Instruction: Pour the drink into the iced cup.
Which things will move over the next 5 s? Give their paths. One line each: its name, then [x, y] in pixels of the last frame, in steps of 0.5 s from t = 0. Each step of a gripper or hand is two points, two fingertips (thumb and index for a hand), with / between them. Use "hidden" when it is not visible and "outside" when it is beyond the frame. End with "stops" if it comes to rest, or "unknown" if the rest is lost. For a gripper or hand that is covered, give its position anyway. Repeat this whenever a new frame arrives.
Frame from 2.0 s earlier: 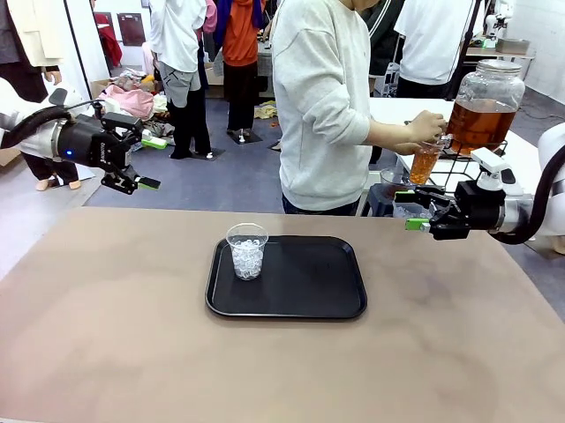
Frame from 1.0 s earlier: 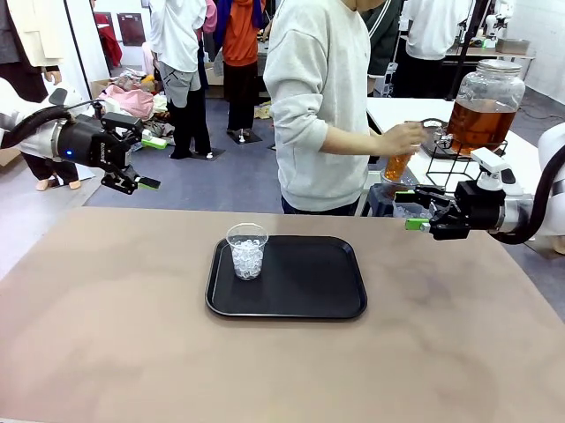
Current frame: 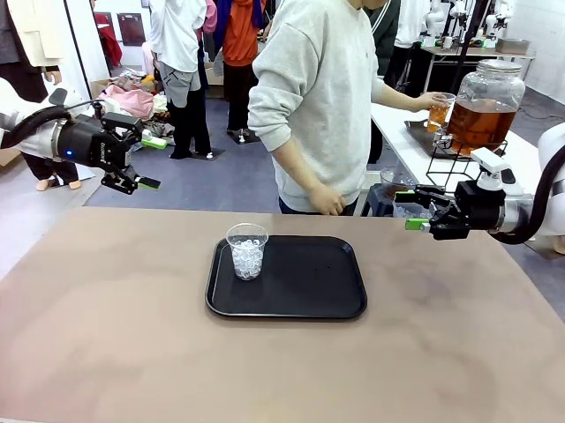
hand on the left: [344, 202]/[341, 211] [325, 208]/[320, 216] [307, 211]/[301, 221] [291, 211]/[284, 222] [270, 211]/[263, 222] [237, 210]/[232, 220] [233, 210]/[227, 220] [231, 210]/[225, 220] [228, 209]/[222, 219] [231, 206]/[227, 214] outside
hand on the right: [443, 104]/[448, 97] [441, 109]/[440, 97] [432, 109]/[424, 91] [394, 155]/[395, 148] [356, 194]/[361, 203] [334, 196]/[340, 209] [278, 193]/[269, 207] [260, 204]/[248, 224] [262, 209]/[250, 232] stops
robot's left gripper: [164, 147]/[159, 184] [164, 147]/[159, 184] [164, 147]/[159, 184] [164, 147]/[159, 184] [164, 147]/[159, 184] [164, 147]/[159, 184] [164, 147]/[159, 184] [164, 147]/[159, 184] [164, 147]/[159, 184] [164, 147]/[160, 184] [162, 166]/[163, 181]

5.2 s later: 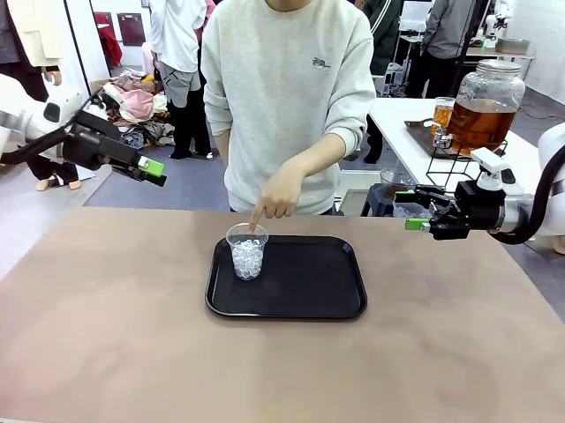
hand on the right: [262, 210]/[251, 233] [263, 209]/[253, 232] [263, 209]/[253, 232] [262, 210]/[250, 232] [261, 210]/[248, 235] [260, 211]/[247, 235] [260, 211]/[247, 237] [268, 207]/[254, 226] [290, 195]/[283, 205] [325, 198]/[329, 204] [336, 209]/[341, 217]
robot's left gripper: [162, 172]/[165, 181] [161, 173]/[165, 181] [169, 193]/[177, 180] [179, 229]/[191, 205] [179, 229]/[191, 205] [186, 232]/[194, 208] [199, 249]/[205, 224] [201, 251]/[207, 227] [203, 253]/[210, 230] [215, 258]/[221, 235] [224, 259]/[228, 237]

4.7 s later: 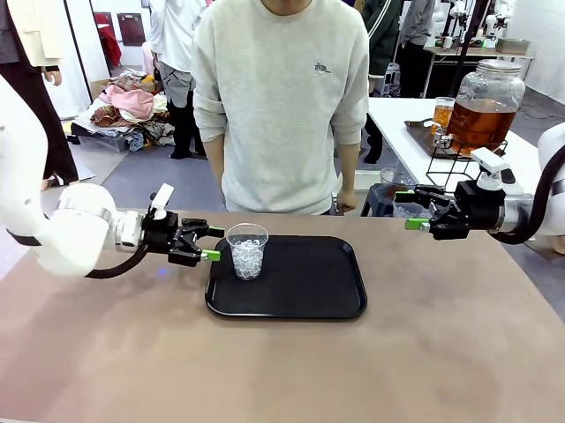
clear plastic cup with ice: [247, 252] [247, 252] [247, 252] [247, 252] [247, 252] [248, 252] [248, 252] [249, 252] [252, 251] [258, 229] [264, 209]
hand on the left: outside outside outside [234, 206]/[230, 215] [238, 207]/[235, 216] [247, 207]/[243, 216] [255, 207]/[252, 216] [260, 209]/[256, 218] [260, 210]/[257, 219] [260, 209]/[255, 219] [276, 192]/[271, 202]
hand on the right: [338, 206]/[343, 212] [335, 211]/[339, 220] [335, 212]/[339, 221] [335, 213]/[340, 222] [339, 214]/[343, 223] [346, 214]/[350, 223] [353, 214]/[358, 223] [360, 215]/[365, 224] stops
robot's left gripper: [219, 258]/[224, 235] [225, 260]/[229, 237] [230, 261]/[234, 238] [236, 263]/[241, 241] [240, 266]/[245, 243] [246, 266]/[251, 244] [252, 264]/[255, 242] [255, 264]/[258, 243] [260, 261]/[261, 246] [267, 238]/[267, 223] [283, 184]/[281, 174]

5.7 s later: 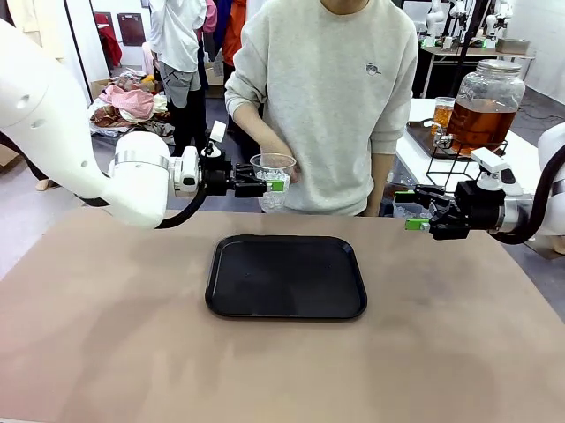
hand on the left: [298, 169]/[294, 180] [310, 117]/[309, 133] [298, 150]/[278, 160] [293, 163]/[266, 171] [293, 163]/[266, 171] [293, 163]/[267, 171] [292, 162]/[266, 171] [293, 160]/[266, 166] [293, 156]/[269, 160] stops
hand on the right: [365, 215]/[368, 224] [360, 214]/[364, 223] [348, 207]/[352, 214] [342, 201]/[347, 208] [344, 203]/[349, 210] [349, 207]/[354, 214] [354, 209]/[359, 216] [355, 210]/[360, 217] stops
robot's left gripper: [283, 187]/[281, 176] [283, 186]/[281, 176] [283, 186]/[281, 176] [283, 186]/[281, 176] [283, 186]/[281, 176] [283, 185]/[281, 175] [283, 185]/[281, 175] [280, 188]/[277, 173] [259, 189]/[259, 174] [214, 204]/[216, 186] [190, 229]/[196, 206]

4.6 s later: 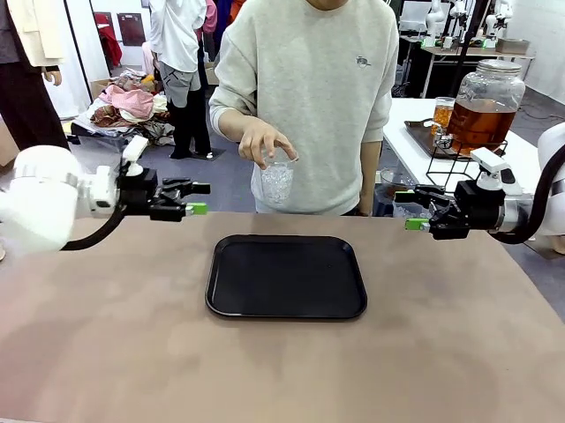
clear plastic cup with ice: [277, 175] [278, 176] [279, 176] [285, 175] [338, 176] [387, 153] [418, 159] [425, 161] stops
hand on the left: [296, 157]/[271, 159] [296, 157]/[272, 158] [297, 157]/[274, 157] [303, 158]/[284, 155] [356, 161]/[343, 172] [410, 135]/[404, 145] [441, 116]/[446, 122] [449, 113]/[454, 119] stops
hand on the right: [358, 211]/[363, 218] [359, 211]/[363, 218] [360, 211]/[364, 218] [359, 210]/[365, 217] [356, 183]/[363, 193] [387, 156]/[398, 160] [411, 158]/[422, 152] [418, 159]/[430, 151] stops
robot's left gripper: [207, 209]/[210, 189] [188, 229]/[194, 205] stops

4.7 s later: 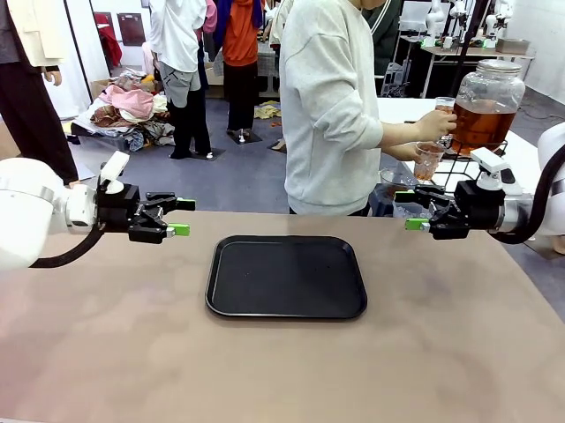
clear plastic cup with ice: [427, 161] [427, 161] [426, 161] [426, 161] [426, 161] [425, 160] [416, 160] [403, 137] [439, 123] [444, 134] [442, 135]
hand on the left: [452, 115]/[456, 123] [452, 115]/[456, 123] [452, 115]/[456, 123] [452, 115]/[456, 122] [451, 115]/[456, 122] [443, 114]/[448, 119] [436, 103]/[441, 111] [417, 123]/[425, 132] [400, 145]/[405, 159] [393, 151]/[395, 166] [389, 154]/[391, 169]
hand on the right: [421, 159]/[433, 152] [421, 159]/[433, 152] [420, 159]/[432, 152] [419, 159]/[431, 152] [418, 159]/[431, 152] [418, 158]/[430, 151] [410, 158]/[422, 150] [400, 131]/[412, 124] [444, 120]/[448, 110] [440, 132]/[448, 125] [439, 130]/[448, 123]

